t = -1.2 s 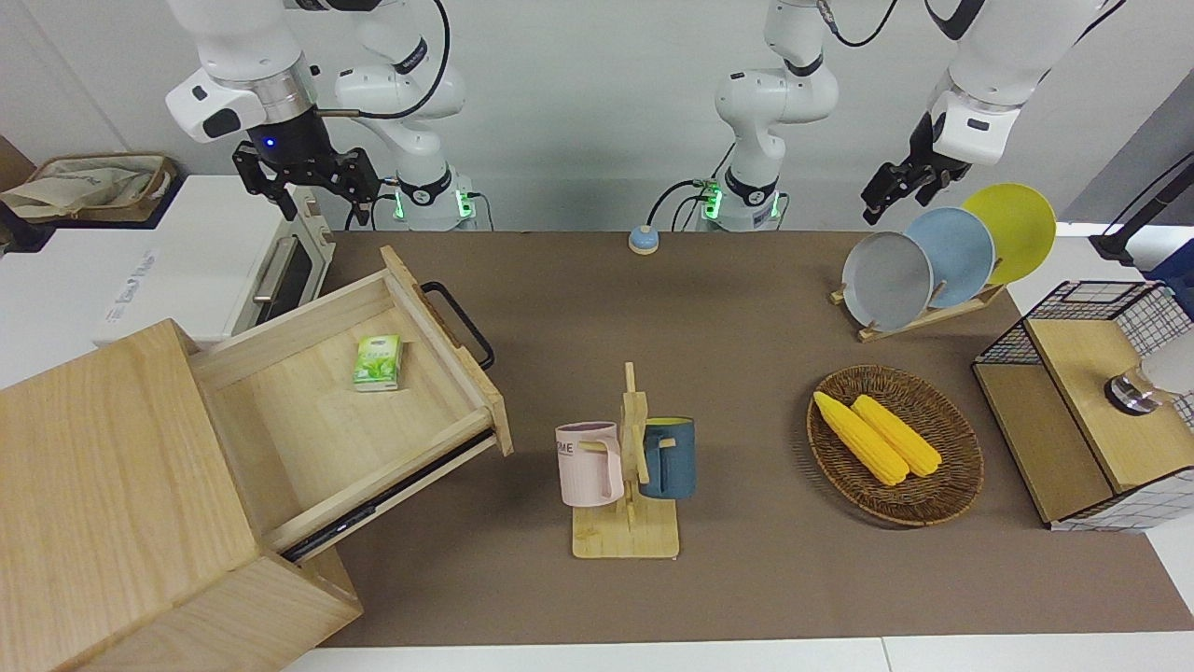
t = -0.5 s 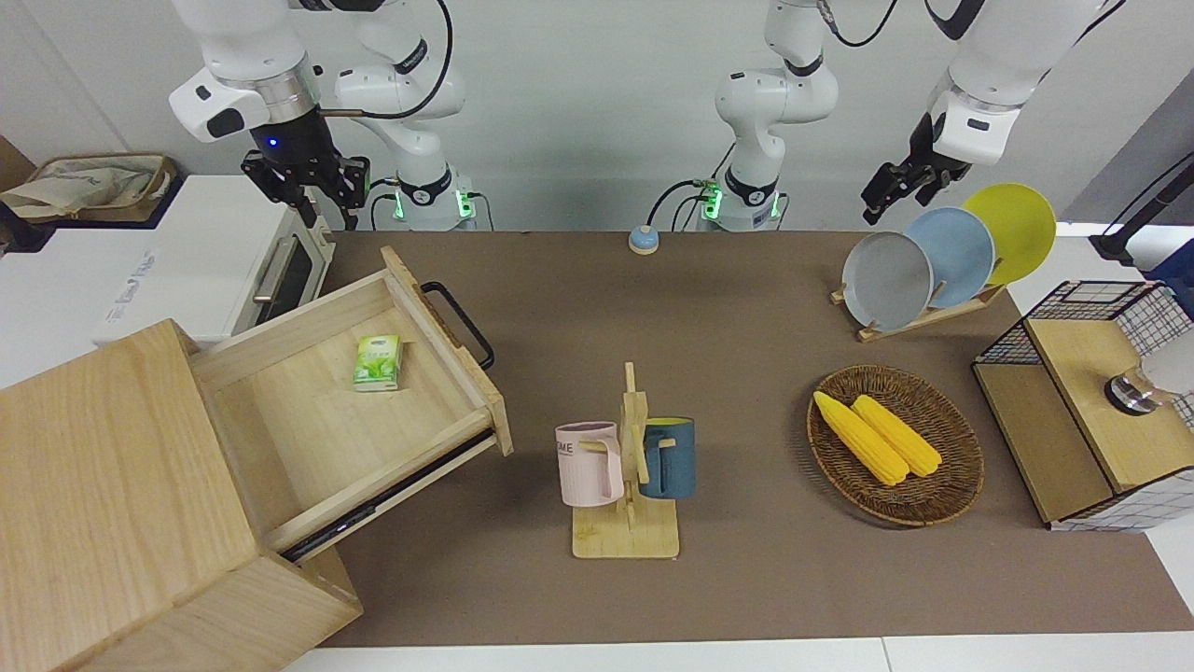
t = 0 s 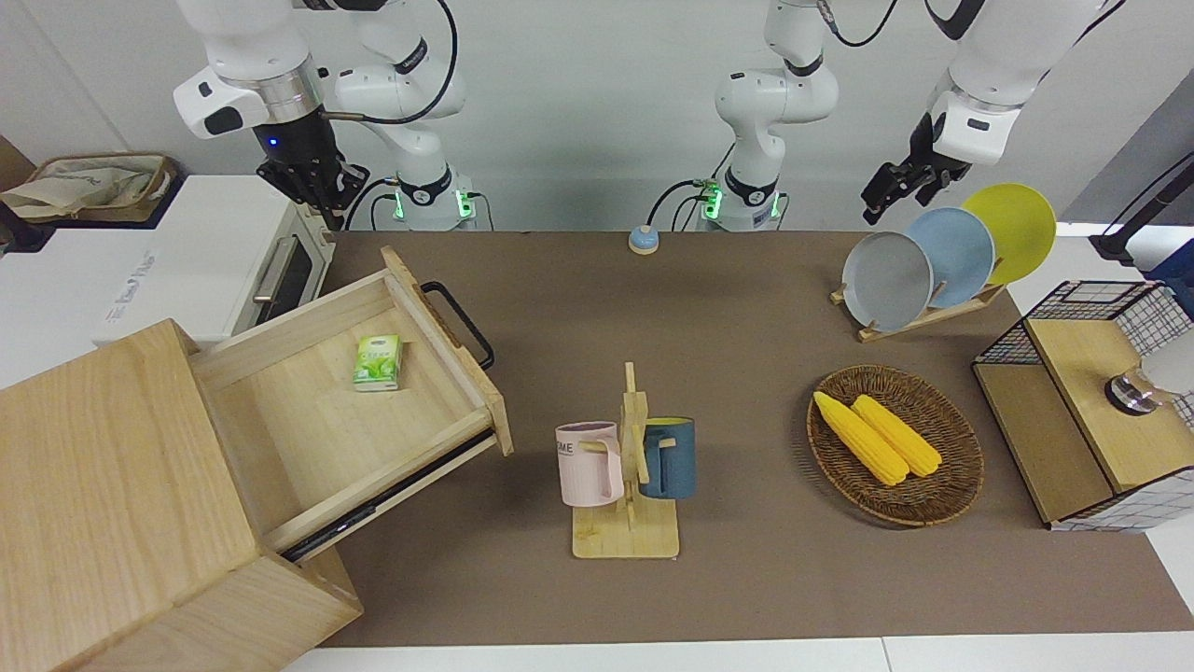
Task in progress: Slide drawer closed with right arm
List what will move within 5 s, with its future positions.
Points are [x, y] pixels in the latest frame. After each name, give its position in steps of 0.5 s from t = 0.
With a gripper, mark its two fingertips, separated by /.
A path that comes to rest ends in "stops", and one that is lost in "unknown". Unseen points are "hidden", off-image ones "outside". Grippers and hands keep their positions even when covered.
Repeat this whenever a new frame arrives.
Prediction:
wooden drawer with black handle: [343, 403] [343, 403] [343, 403] [343, 403] [343, 403] [343, 403] [343, 403] [343, 403] [341, 405] [320, 416] [280, 438]
small green box: [377, 362] [377, 362] [377, 362] [377, 362] [377, 362] [377, 362] [377, 362] [377, 362] [375, 363] [355, 373] [314, 393]
left gripper: [332, 228]/[340, 228] [384, 233]/[391, 232] [436, 238]/[442, 236] [478, 243]/[484, 242] [495, 255]/[500, 253] [497, 273]/[503, 272] [493, 299]/[500, 297] [475, 315]/[483, 312] [466, 323]/[474, 319] [448, 334]/[455, 332] [411, 355]/[419, 353]

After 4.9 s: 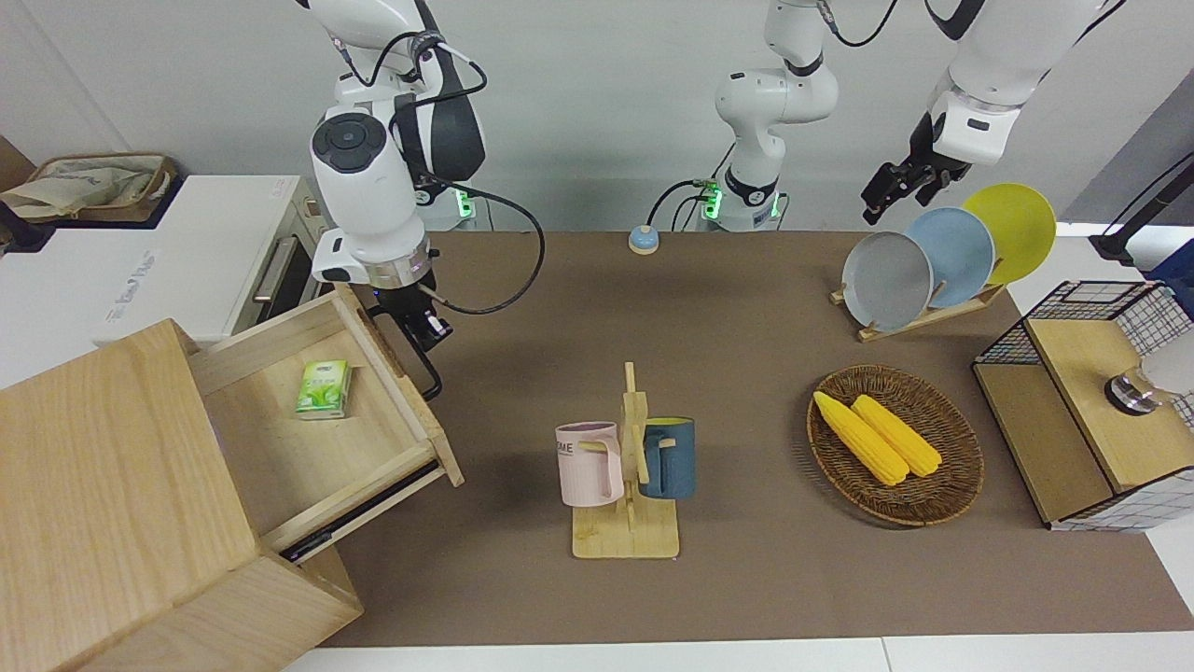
wooden drawer with black handle: [289, 433] [254, 452] [218, 471] [188, 488] [159, 505] [138, 516] [130, 520] stops
small green box: [323, 388] [289, 406] [255, 425] [228, 439] hidden hidden hidden hidden hidden hidden hidden
left gripper: [420, 351]/[427, 349] [389, 367]/[396, 365] [357, 382]/[365, 380] [332, 398]/[339, 395] [303, 411]/[310, 409] [285, 418]/[292, 416] [277, 420]/[285, 418] [273, 420]/[281, 418] [272, 420]/[280, 418] [304, 372]/[316, 371] [304, 327]/[349, 336]

